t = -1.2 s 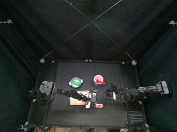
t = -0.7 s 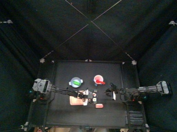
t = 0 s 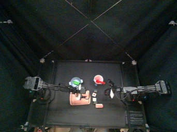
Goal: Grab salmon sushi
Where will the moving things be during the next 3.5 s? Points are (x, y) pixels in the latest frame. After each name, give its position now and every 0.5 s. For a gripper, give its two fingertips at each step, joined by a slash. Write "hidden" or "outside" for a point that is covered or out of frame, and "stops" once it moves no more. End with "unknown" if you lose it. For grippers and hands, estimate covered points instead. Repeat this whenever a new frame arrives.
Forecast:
robot's left gripper: (88, 91)/(87, 97) (82, 87)/(82, 93) (79, 86)/(79, 93) (77, 86)/(77, 92) stops
robot's right gripper: (102, 95)/(103, 92) (100, 95)/(102, 93) (99, 100)/(101, 98) (99, 102)/(102, 100) (98, 107)/(100, 102) (98, 109)/(99, 103) stops

